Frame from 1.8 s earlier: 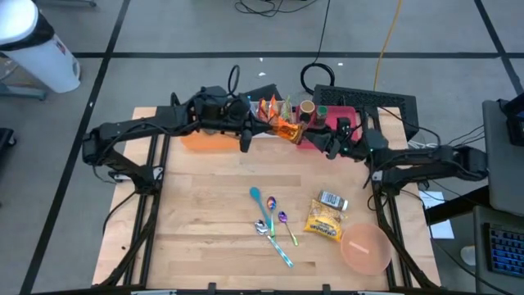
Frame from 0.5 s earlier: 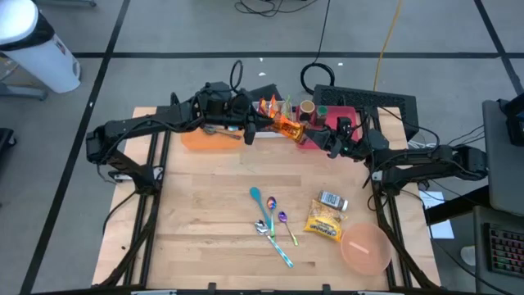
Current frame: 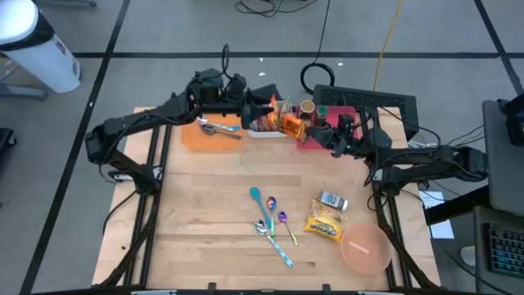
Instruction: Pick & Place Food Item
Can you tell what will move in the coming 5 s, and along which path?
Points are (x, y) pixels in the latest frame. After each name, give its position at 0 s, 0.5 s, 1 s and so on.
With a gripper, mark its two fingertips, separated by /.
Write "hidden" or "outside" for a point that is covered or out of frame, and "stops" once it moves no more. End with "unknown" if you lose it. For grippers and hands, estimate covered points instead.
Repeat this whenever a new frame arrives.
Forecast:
amber bottle with orange label: (293, 127) (300, 122) (307, 117) (312, 128) (315, 132) (316, 131) (321, 125) (323, 124) (321, 130) (319, 132) (318, 133)
robot's left gripper: (271, 101)/(273, 108) (265, 98)/(264, 104) (265, 99)/(264, 105) (267, 104)/(266, 110) (266, 109)/(265, 115) (268, 114)/(267, 121) (268, 115)/(266, 123) (268, 114)/(267, 122) (268, 115)/(267, 122) (268, 114)/(267, 122) (270, 119)/(268, 127)
robot's right gripper: (306, 128)/(306, 128) (298, 131)/(298, 131) (315, 109)/(315, 109) (316, 122)/(316, 122) (320, 125)/(320, 125) (320, 125)/(320, 125) (323, 121)/(323, 121) (324, 119)/(324, 119) (322, 125)/(322, 125) stops

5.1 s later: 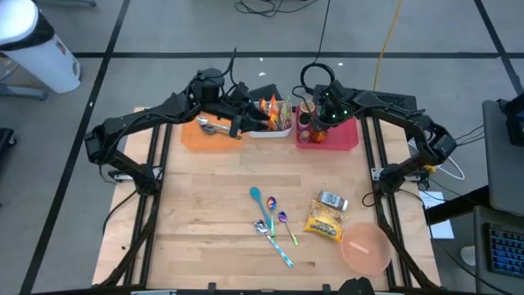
robot's left gripper: (270, 119)/(268, 127) (270, 119)/(268, 127) (270, 119)/(268, 127) (270, 119)/(268, 127) (270, 119)/(268, 127) (270, 119)/(268, 127) (270, 119)/(268, 127) (274, 94)/(273, 97) (273, 102)/(267, 109) (248, 136)/(250, 147) (254, 170)/(258, 180)
robot's right gripper: (318, 126)/(319, 125) (312, 126)/(319, 123) (324, 110)/(331, 107) (322, 108)/(327, 104) (305, 133)/(305, 126) (312, 152)/(306, 146) (322, 173)/(312, 167) (316, 167)/(308, 158) (312, 152)/(309, 139) (312, 159)/(310, 148) (304, 162)/(303, 151)

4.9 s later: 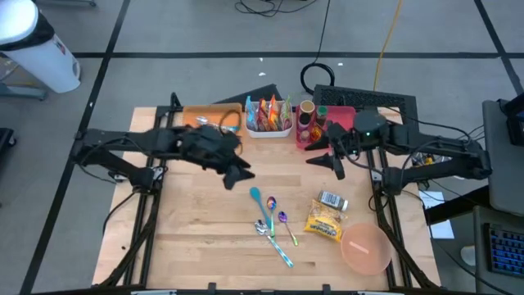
teal plastic spoon: (261, 206) (261, 206) (261, 206) (261, 206) (261, 206) (261, 206) (261, 206) (260, 206) (258, 205) (266, 187) (281, 159)
robot's left gripper: (251, 166)/(255, 175) (246, 187)/(251, 197) (248, 192)/(255, 200) (250, 193)/(263, 192) (254, 206)/(266, 205) (255, 203)/(267, 200) (250, 199)/(262, 197) (251, 201)/(262, 199) (256, 197)/(258, 197) (261, 185)/(262, 184) (286, 133)/(287, 133)
robot's right gripper: (306, 161)/(305, 150) (310, 164)/(309, 153) (315, 167)/(314, 156) (316, 155)/(317, 144) (314, 158)/(316, 148) (313, 159)/(315, 149) (314, 159)/(315, 149) (314, 160)/(316, 149) (315, 160)/(317, 150) (319, 159)/(320, 149) (313, 160)/(312, 150)

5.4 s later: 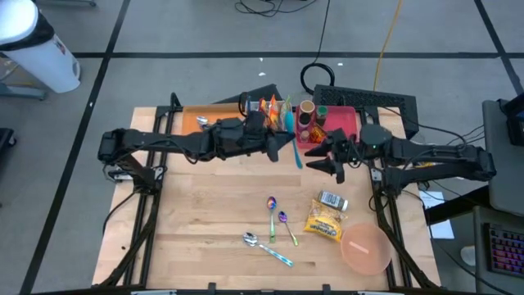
teal plastic spoon: (293, 137) (293, 135) (293, 132) (293, 130) (292, 128) (293, 128) (300, 120) (312, 107) (319, 112) (315, 123) (308, 134)
robot's left gripper: (295, 133)/(296, 134) (295, 133)/(296, 134) (297, 130)/(298, 131) (295, 125)/(296, 125) (294, 124)/(296, 125) (296, 126)/(298, 127) (297, 128)/(302, 133) (300, 132)/(303, 134) (299, 127)/(300, 121) (294, 136)/(299, 128) (291, 143)/(297, 135)
robot's right gripper: (306, 164)/(305, 155) (307, 161)/(303, 155) (306, 163)/(303, 155) (303, 159)/(302, 153) (303, 154)/(303, 153) (303, 154)/(303, 154) (309, 146)/(309, 146) (327, 123)/(327, 122) (345, 115)/(345, 114) (337, 123)/(337, 123) (333, 127)/(333, 127)

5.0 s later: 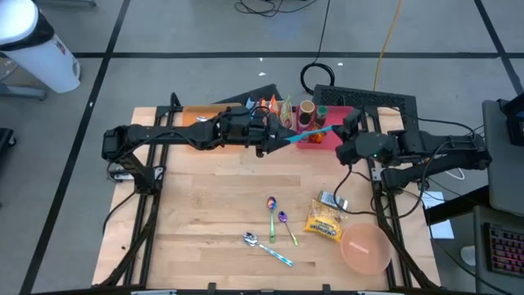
teal plastic spoon: (308, 134) (306, 136) (305, 138) (305, 138) (305, 138) (306, 137) (305, 138) (299, 136) (285, 131) (243, 117) (219, 121)
robot's left gripper: (291, 143)/(297, 135) (290, 149)/(296, 141) (286, 146)/(293, 139) (287, 145)/(292, 140) (288, 144)/(291, 141) (289, 143)/(290, 142) (289, 142)/(289, 142) (284, 138)/(285, 138) (269, 130)/(269, 130) (221, 116)/(221, 116) (197, 118)/(198, 118)
robot's right gripper: (333, 127)/(333, 127) (330, 130)/(330, 130) (329, 133)/(329, 132) (330, 132)/(330, 132) (330, 132)/(330, 132) (330, 132)/(330, 132) (328, 138)/(328, 133) (330, 141)/(332, 129) (337, 137)/(342, 123) (338, 136)/(343, 123) (331, 139)/(337, 127)

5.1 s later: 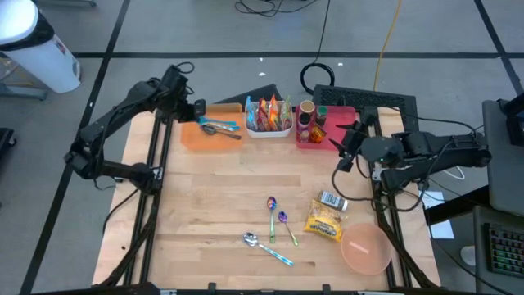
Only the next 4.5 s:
teal plastic spoon: (215, 122) (219, 126) (218, 132) (219, 129) (219, 130) (222, 134) stops
robot's left gripper: (198, 121)/(199, 120) (203, 127)/(204, 127) (203, 133)/(203, 133) (203, 131)/(204, 131) (198, 131)/(203, 130) (204, 124)/(211, 121) (217, 87)/(221, 86) (199, 85)/(202, 89) (231, 125)/(236, 132) (264, 159)/(268, 165)
robot's right gripper: (330, 139)/(336, 127) (323, 135)/(329, 124) (322, 135)/(329, 125) (322, 135)/(329, 125) (323, 135)/(329, 125) (323, 135)/(329, 125) (323, 136)/(329, 125) (323, 136)/(329, 125) (319, 147)/(323, 136) (311, 166)/(312, 155)

